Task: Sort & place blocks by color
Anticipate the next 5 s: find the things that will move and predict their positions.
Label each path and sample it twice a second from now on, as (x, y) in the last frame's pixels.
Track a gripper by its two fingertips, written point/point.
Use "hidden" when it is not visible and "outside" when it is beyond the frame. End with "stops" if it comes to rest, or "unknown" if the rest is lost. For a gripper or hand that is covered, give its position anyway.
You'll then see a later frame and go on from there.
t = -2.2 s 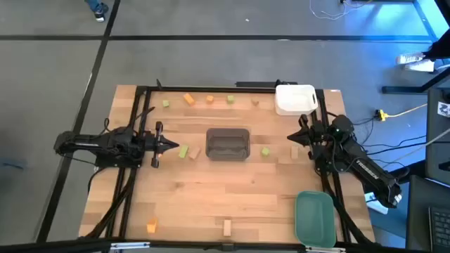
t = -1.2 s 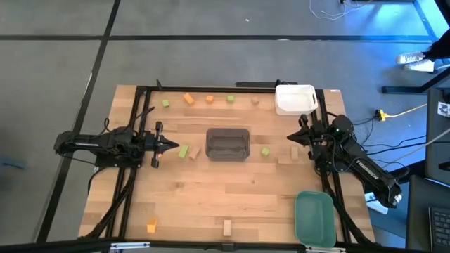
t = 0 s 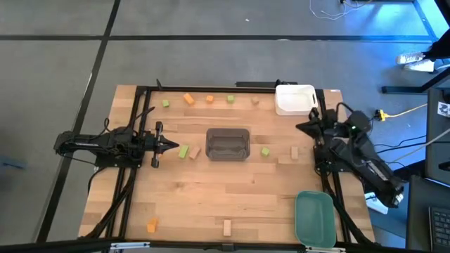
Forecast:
robot's left gripper: (179, 146)/(179, 146) (179, 146)/(179, 146) (179, 146)/(179, 146) (179, 146)/(179, 146) (178, 145)/(178, 145) (172, 137)/(172, 137) (176, 134)/(176, 134) stops
robot's right gripper: (297, 125)/(297, 125) (311, 124)/(311, 124) (306, 137)/(306, 137) (288, 140)/(289, 138) (275, 142)/(277, 137) (269, 146)/(272, 140) (266, 153)/(269, 148) (264, 156)/(266, 151) stops

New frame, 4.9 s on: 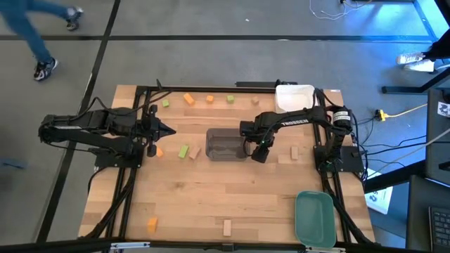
gray plastic container: (228, 144) (228, 143) (229, 135) (229, 135) (229, 135) (229, 135) (229, 135) (229, 135) (229, 135) (229, 135) (229, 140)
robot's left gripper: (176, 132)/(176, 132) (176, 132)/(176, 132) (176, 132)/(176, 132) (176, 132)/(176, 132) (179, 128)/(179, 128) (183, 124)/(183, 124) (183, 121)/(183, 121) stops
robot's right gripper: (264, 154)/(266, 148) (260, 152)/(263, 146) (260, 152)/(262, 147) (259, 141)/(261, 135) (268, 108)/(272, 103) (289, 97)/(293, 94) (289, 101)/(295, 97) (271, 97)/(279, 92) (242, 99)/(248, 94) (227, 107)/(234, 102) (223, 118)/(229, 112)

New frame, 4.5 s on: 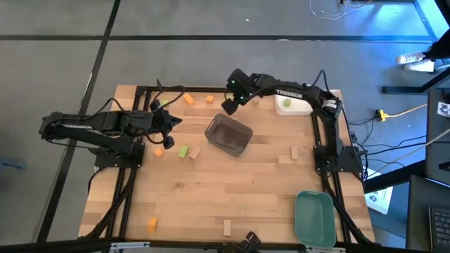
gray plastic container: (229, 135) (229, 140) (229, 146) stops
robot's left gripper: (183, 120)/(183, 120) (183, 120)/(183, 120) (183, 120)/(183, 120) (184, 125)/(184, 125) (176, 134)/(176, 134) (158, 147)/(158, 147) (157, 149)/(157, 149) (157, 149)/(157, 149) (155, 149)/(158, 151) (155, 148)/(161, 154) (156, 149)/(162, 156)
robot's right gripper: (227, 107)/(234, 102) (223, 118)/(229, 112) (221, 130)/(225, 123) (218, 119)/(220, 110) (224, 121)/(224, 110) (239, 136)/(235, 125) stops

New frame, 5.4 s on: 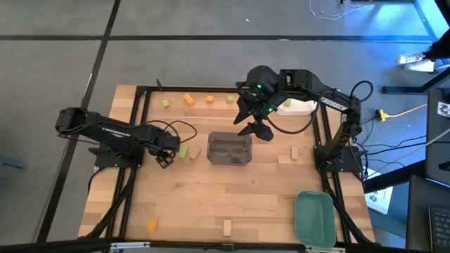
robot's left gripper: (158, 150)/(163, 157) (161, 149)/(166, 155) (164, 153)/(167, 156) (189, 140)/(192, 144) (215, 141)/(217, 145) (221, 148)/(223, 152) (221, 148)/(223, 154) (212, 136)/(214, 143) (202, 127)/(203, 134) stops
robot's right gripper: (238, 136)/(234, 125) (238, 136)/(234, 125) (238, 136)/(234, 125) (238, 136)/(234, 125) (241, 138)/(237, 127) (244, 139)/(239, 129) (249, 143)/(245, 133) (262, 134)/(267, 124) (286, 138)/(296, 133) (297, 151)/(308, 150) (288, 154)/(298, 153)

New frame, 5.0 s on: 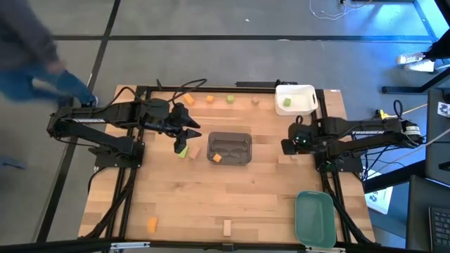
plain wooden block: (294, 153) (294, 153) (294, 153) (294, 153) hidden hidden hidden hidden hidden (307, 215) (305, 216)
robot's right gripper: (288, 154)/(298, 153) (290, 154)/(300, 155) (291, 154)/(301, 155) (291, 155)/(298, 155) (285, 153)/(290, 151) (294, 178)/(298, 174) (311, 214)/(315, 209) (311, 214)/(315, 210) (309, 216)/(314, 212) (304, 216)/(309, 213) (300, 217)/(310, 211)

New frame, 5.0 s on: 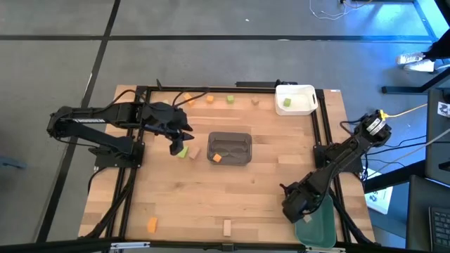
long green block: (184, 151) (184, 151) hidden hidden hidden hidden hidden hidden hidden hidden (210, 145)
plain wooden block: (195, 153) (195, 153) (195, 153) (195, 153) (195, 153) (195, 153) hidden hidden hidden hidden (214, 150)
robot's left gripper: (193, 131)/(194, 137) (179, 132)/(184, 137) (177, 144)/(183, 147) (181, 148)/(186, 151) (182, 149)/(187, 152) (182, 151)/(187, 154) (184, 154)/(189, 157) (184, 155)/(188, 158) (185, 155)/(188, 158) (188, 152)/(191, 155) (210, 150)/(211, 154)
robot's right gripper: (300, 217)/(310, 211) (286, 188)/(297, 182) (277, 172)/(287, 163) (277, 172)/(287, 163) (277, 172)/(286, 163) (277, 172)/(286, 163) (277, 172)/(286, 163) (277, 172)/(286, 164) (277, 172)/(286, 164) (276, 171)/(285, 161) (258, 167)/(261, 153)

